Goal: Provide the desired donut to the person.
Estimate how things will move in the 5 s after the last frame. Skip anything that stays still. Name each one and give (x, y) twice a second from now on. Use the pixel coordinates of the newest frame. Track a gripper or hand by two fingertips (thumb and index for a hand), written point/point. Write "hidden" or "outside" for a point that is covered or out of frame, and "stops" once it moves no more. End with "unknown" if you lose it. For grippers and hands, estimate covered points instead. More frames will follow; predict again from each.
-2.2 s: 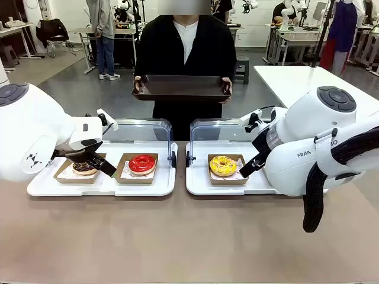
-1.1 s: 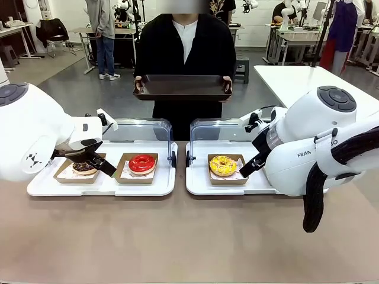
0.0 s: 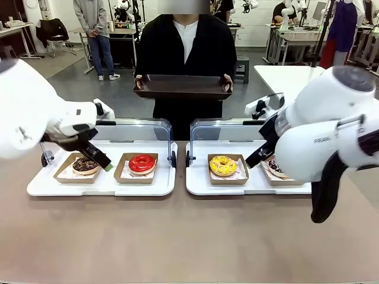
hand on the left: (140, 88)/(139, 92) (140, 87)/(139, 92) (140, 87)/(139, 92) (140, 87)/(139, 92) (140, 86)/(139, 92) (140, 86)/(139, 92) (140, 85)/(140, 92) (140, 85)/(140, 91) (141, 88)/(140, 99) (142, 92)/(139, 106) (142, 95)/(138, 112)
robot's left gripper: (107, 167)/(90, 154) (76, 128)/(59, 117) (68, 111)/(50, 99) (70, 112)/(51, 101) (47, 79)/(44, 78) (19, 72)/(32, 72) (3, 67)/(21, 67) (2, 63)/(21, 63) outside/(20, 66) outside/(21, 69) outside/(20, 69)
robot's right gripper: (271, 151)/(250, 164) (312, 122)/(288, 136) (335, 97)/(308, 110) (334, 96)/(308, 109) (337, 72)/(327, 74) (358, 63)/(374, 57) (359, 68)/(378, 67) (362, 72)/outside (356, 78)/(373, 80) stops

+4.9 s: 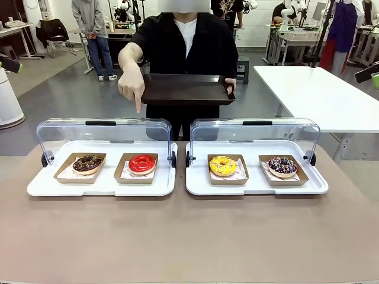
robot's left gripper: outside/(20, 69) outside/(20, 69) outside/(20, 69) outside/(20, 69) outside/(20, 69) (8, 76)/(33, 73) (50, 119)/(76, 107) (86, 160)/(105, 142) (101, 174)/(115, 155) (104, 176)/(116, 157) (104, 176)/(117, 157)

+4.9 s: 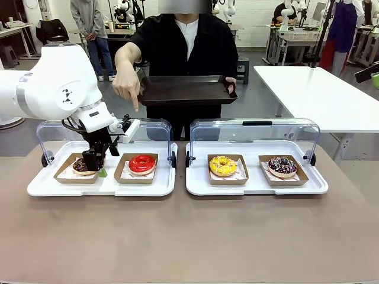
red glazed donut in a cardboard box: (137, 168) (137, 168) (137, 168) (137, 168) (137, 168) (137, 168) (137, 168) (140, 167) (139, 166) (127, 164) (115, 141)
hand on the left: (139, 94)/(137, 111) (139, 95)/(137, 112) (139, 95)/(138, 112) (140, 96)/(139, 113) (141, 96)/(139, 113) (141, 96)/(140, 113) (141, 96)/(140, 114) (141, 96)/(140, 114) (141, 95)/(140, 112) (136, 84)/(137, 99) (135, 75)/(133, 91)
robot's left gripper: (104, 176)/(117, 157) (105, 179)/(118, 161) (112, 183)/(122, 166) (117, 184)/(126, 167) (118, 188)/(126, 171) (120, 187)/(125, 175) (122, 184)/(125, 179) (123, 183)/(124, 181) (124, 180)/(124, 180) (108, 174)/(108, 174) (88, 155)/(88, 155)

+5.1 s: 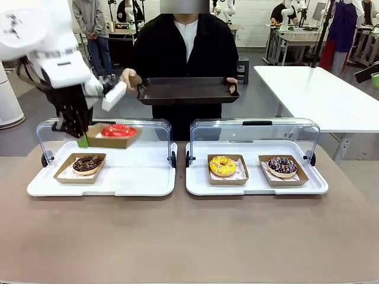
red glazed donut in a cardboard box: (113, 135) (118, 117) (124, 99) (125, 95) (125, 95) (133, 94) (144, 92) (148, 94) (148, 98) (149, 100) (144, 101)
black serving tray: (188, 91) (186, 95) (184, 99) (182, 108) (180, 108) (179, 108) (178, 109) (178, 108) (179, 106) stops
hand on the left: (134, 74)/(131, 89) (134, 79)/(130, 91) (133, 84)/(128, 93) (127, 89)/(124, 108) (125, 90)/(122, 109) (123, 93)/(121, 109) (121, 96)/(120, 110) (120, 97)/(121, 109) (120, 97)/(122, 108) (121, 95)/(123, 106) (118, 94)/(120, 105)
hand on the right: (231, 92)/(233, 96) (233, 97)/(236, 97) (235, 101)/(239, 98) (238, 111)/(242, 105) (237, 111)/(241, 105) (235, 103)/(240, 107) (233, 93)/(238, 110) (233, 89)/(237, 109) (233, 89)/(237, 106) (235, 88)/(238, 105) (232, 88)/(235, 104)
robot's left gripper: (85, 147)/(86, 147) (95, 108)/(96, 108) (105, 107)/(105, 107) (104, 106)/(104, 106) (104, 106)/(104, 106) (113, 99)/(113, 98) (129, 94)/(129, 94) (131, 105)/(131, 105) (131, 108)/(132, 108) (131, 109)/(136, 99) (131, 107)/(135, 99)

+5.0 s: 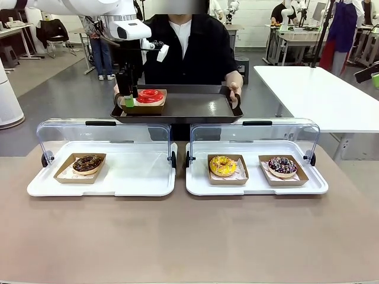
red glazed donut in a cardboard box: (144, 101) (144, 101) (144, 98) (145, 96) (147, 92) (152, 88) stops
black serving tray: (177, 104) (176, 104) (177, 101) (177, 99) (178, 95) (181, 91) stops
hand on the left: (118, 94)/(120, 105) (117, 93)/(120, 105) (120, 90)/(120, 102) (124, 87)/(121, 98) (128, 83)/(125, 95) (134, 81)/(131, 91) (137, 82)/(133, 92) (137, 82)/(133, 93) (137, 83)/(134, 93) (136, 82)/(132, 92) (130, 71)/(127, 85)
hand on the right: (232, 88)/(235, 104) (230, 88)/(233, 102) (230, 86)/(233, 101) (230, 84)/(233, 99) (229, 81)/(233, 96) (227, 77)/(231, 92) (227, 79)/(230, 95) (225, 80)/(229, 94) (227, 82)/(229, 95) (227, 81)/(227, 93) (223, 80)/(228, 93)
robot's left gripper: (131, 107)/(135, 99) (129, 106)/(135, 95) (118, 95)/(127, 84) (76, 98)/(89, 84) (71, 107)/(85, 92) (71, 105)/(85, 91) (55, 84)/(75, 72) outside/(20, 55) outside/(9, 78) outside/(10, 84) outside/(11, 84)

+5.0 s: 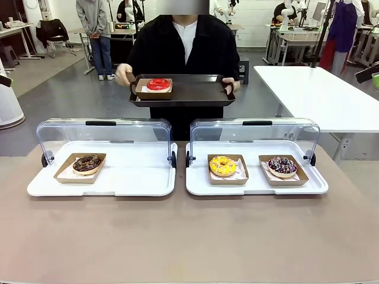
hand on the left: (130, 71)/(127, 85) (91, 62)/(82, 69) (78, 93)/(70, 111) (77, 93)/(70, 112) (77, 94)/(71, 112) (76, 95)/(70, 113) (75, 96)/(69, 114) (74, 96)/(68, 114) (75, 95)/(69, 113) (77, 94)/(71, 113) (79, 94)/(74, 112)
robot's left gripper: outside/(11, 84) outside/(11, 84) outside/(11, 84) outside/(11, 84) outside/(11, 84) outside/(11, 84) outside/(16, 79) (20, 128)/(44, 112) (32, 152)/(56, 136) stops

